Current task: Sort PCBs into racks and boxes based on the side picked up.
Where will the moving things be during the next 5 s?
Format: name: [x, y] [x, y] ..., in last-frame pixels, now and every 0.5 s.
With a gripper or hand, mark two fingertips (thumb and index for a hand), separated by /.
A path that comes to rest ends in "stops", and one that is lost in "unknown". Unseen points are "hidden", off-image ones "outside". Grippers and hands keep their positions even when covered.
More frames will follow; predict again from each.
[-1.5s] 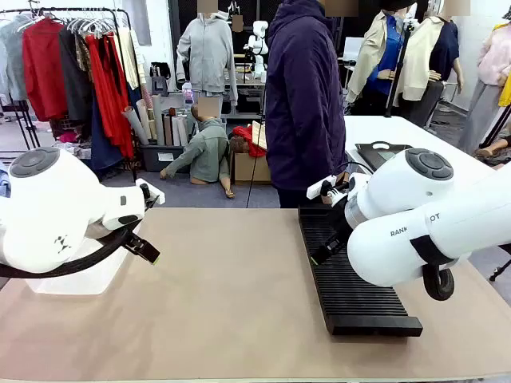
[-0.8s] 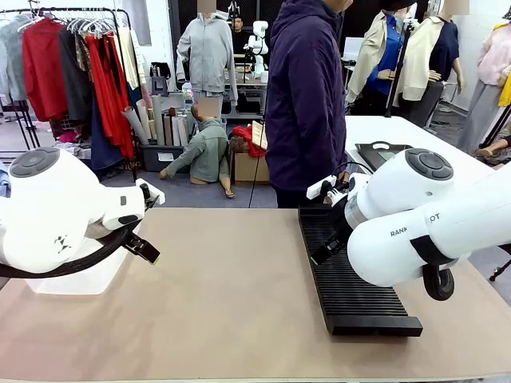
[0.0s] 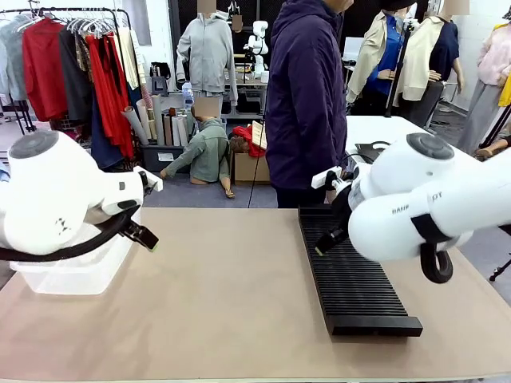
black tray: [388, 157] [388, 157] [388, 157] [379, 157] [340, 157] [295, 165] [239, 175] [228, 181] [237, 183] [238, 186] [234, 189]
green circuit board: hidden hidden hidden hidden [327, 162] [274, 169] [218, 177] [205, 184] [216, 177] [219, 179] [217, 183]
green circuit board: hidden hidden hidden hidden [346, 155] [307, 165] [260, 176] [249, 183] [258, 184] [259, 188] [255, 191]
hand on the left: outside outside outside outside [308, 160]/[304, 166] [247, 159]/[239, 165] [199, 160]/[183, 164] [228, 176]/[186, 184] [224, 174]/[199, 170] [219, 175]/[210, 168] [216, 177]/[219, 170]
hand on the right: outside outside outside [355, 130]/[361, 132] [349, 141]/[357, 145] [327, 154]/[335, 160] [289, 169]/[293, 177] [280, 174]/[283, 184] [289, 177]/[293, 187] [287, 181]/[293, 191] [279, 185]/[289, 194]
robot's left gripper: [154, 250]/[127, 235] [155, 216]/[127, 209] [145, 190]/[122, 195] [132, 167]/[117, 183] [106, 146]/[100, 170] [94, 152]/[90, 176] stops
robot's right gripper: [343, 234]/[318, 250] [355, 206]/[325, 210] [348, 188]/[318, 181] [360, 175]/[341, 155] [387, 176]/[381, 149] [405, 173]/[408, 144] stops

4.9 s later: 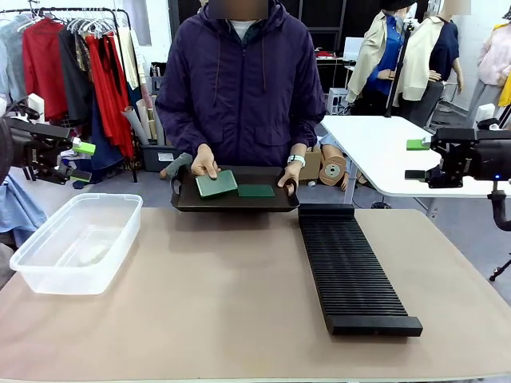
green circuit board: [216, 184] [222, 183] [228, 182] [233, 182] [234, 186] [234, 190] [240, 192] [248, 192] [254, 190] [259, 191] [261, 191]
hand on the left: [215, 177]/[217, 171] [221, 175]/[225, 169] [226, 173]/[232, 168] [232, 171]/[240, 167] [234, 175]/[241, 170] [235, 179]/[242, 174] [240, 181]/[248, 176] [247, 181]/[254, 177] [253, 179]/[259, 175] [259, 179]/[263, 175] [260, 180]/[264, 176]
hand on the right: [279, 185]/[290, 194] [276, 185]/[287, 193] [273, 184]/[285, 192] [269, 184]/[283, 191] [272, 186]/[285, 194] [274, 189]/[287, 197] [276, 190]/[288, 198] [278, 191]/[290, 199] [281, 189]/[292, 197] stops
robot's right gripper: [404, 174]/[407, 146] [404, 174]/[407, 146] [404, 174]/[407, 146] [404, 174]/[407, 146] [394, 181]/[396, 152] [357, 197]/[357, 169] [339, 200]/[339, 173] [320, 204]/[322, 179] [302, 204]/[305, 181] [283, 199]/[287, 175] [272, 195]/[273, 173]

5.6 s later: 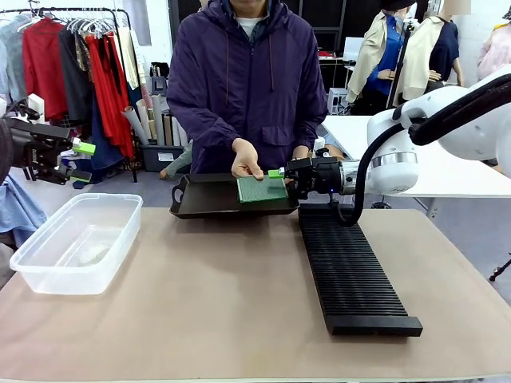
black tray: [235, 195] [235, 195] [234, 195] [233, 194] [232, 194] [232, 194] [228, 193] [225, 193] [223, 192] [226, 192] [228, 192]
green circuit board: [262, 188] [259, 186] [257, 191] [258, 190] [258, 190] [259, 190] [259, 190] [259, 190] [261, 189] [275, 182] [288, 175]
hand on the left: [260, 177]/[259, 176] [257, 176]/[253, 175] [255, 180]/[251, 179] [229, 181]/[221, 182] [204, 182]/[192, 185] [179, 184]/[163, 188] [174, 186]/[161, 189] [169, 188]/[160, 190] [166, 189]/[159, 191] [169, 188]/[162, 188] [173, 187]/[165, 186]
hand on the right: [283, 187]/[293, 195] [283, 185]/[293, 194] [282, 185]/[292, 194] [281, 185]/[292, 193] [280, 184]/[291, 193] [279, 184]/[291, 192] [277, 182]/[288, 191] [275, 181]/[285, 190] [273, 181]/[283, 190] [275, 185]/[285, 193] [277, 188]/[288, 196]
robot's right gripper: [268, 189]/[268, 175] [266, 184]/[266, 182] [264, 187]/[264, 186] [265, 186]/[265, 186] [265, 186]/[265, 186] [265, 186]/[265, 186] [265, 186]/[265, 186] [265, 186]/[265, 186] [265, 186]/[265, 186] [265, 186]/[265, 186] [289, 175]/[289, 174]

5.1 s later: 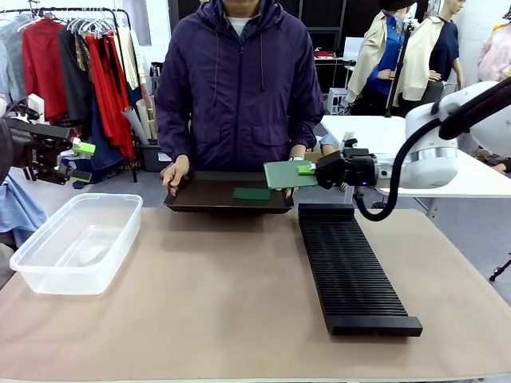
green circuit board: [291, 174] [323, 176] [339, 190] [349, 209] [347, 211] [342, 212] [341, 217] [342, 221] stops
robot's right gripper: [298, 172]/[298, 171] [330, 174]/[331, 174] [355, 184]/[356, 184] [356, 207]/[356, 207] [354, 210]/[355, 210] [349, 209]/[349, 209] [349, 215]/[349, 215] [349, 219]/[349, 220] [348, 221]/[348, 221] stops

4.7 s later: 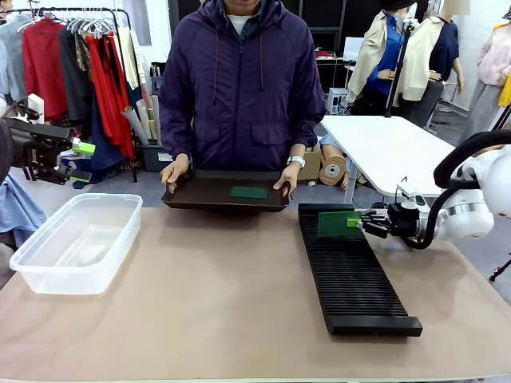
green circuit board: [249, 192] [249, 192] [248, 191] [248, 192] [248, 192] [248, 192] [248, 192] [248, 194] [248, 192] [244, 184] [242, 182]
hand on the right: [275, 188]/[285, 195] [274, 188]/[285, 195] [273, 187]/[284, 195] [273, 187]/[284, 195] [272, 188]/[283, 195] [272, 188]/[283, 195] [272, 188]/[283, 195] [265, 177]/[274, 179] [253, 198]/[263, 196] [251, 185]/[259, 188] [248, 178]/[251, 184]
robot's right gripper: [346, 222]/[346, 222] [346, 223]/[346, 223] [346, 224]/[346, 224] [346, 224]/[346, 225] [346, 224]/[346, 225] [345, 223]/[348, 227] [346, 218]/[352, 228] stops

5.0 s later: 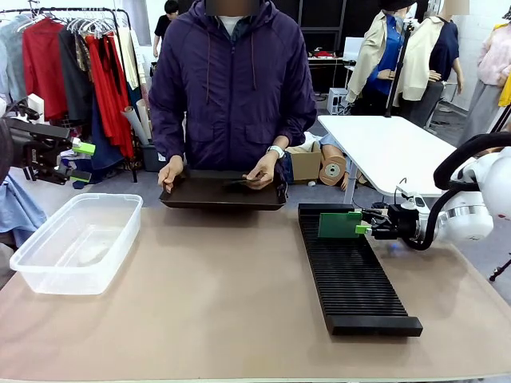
green circuit board: [242, 182] [240, 186] [242, 184] [242, 185] [242, 179] [241, 172] [236, 169] [235, 171] [237, 174] [239, 176] [244, 176]
hand on the right: [248, 178]/[251, 184] [242, 178]/[248, 183] [248, 180]/[243, 170] [244, 176]/[244, 169] [243, 170]/[242, 164] [239, 163]/[238, 158] [233, 160]/[232, 154] [231, 162]/[229, 155] [233, 164]/[231, 158] [236, 166]/[232, 160] [240, 165]/[236, 160]
robot's right gripper: [347, 217]/[355, 228] [347, 212]/[354, 224] [345, 196]/[352, 208] [346, 188]/[356, 195] [350, 190]/[361, 181] [358, 188]/[366, 167] [359, 186]/[367, 160] [359, 187]/[367, 160] [359, 187]/[367, 160] [358, 187]/[366, 161] [334, 190]/[337, 166]

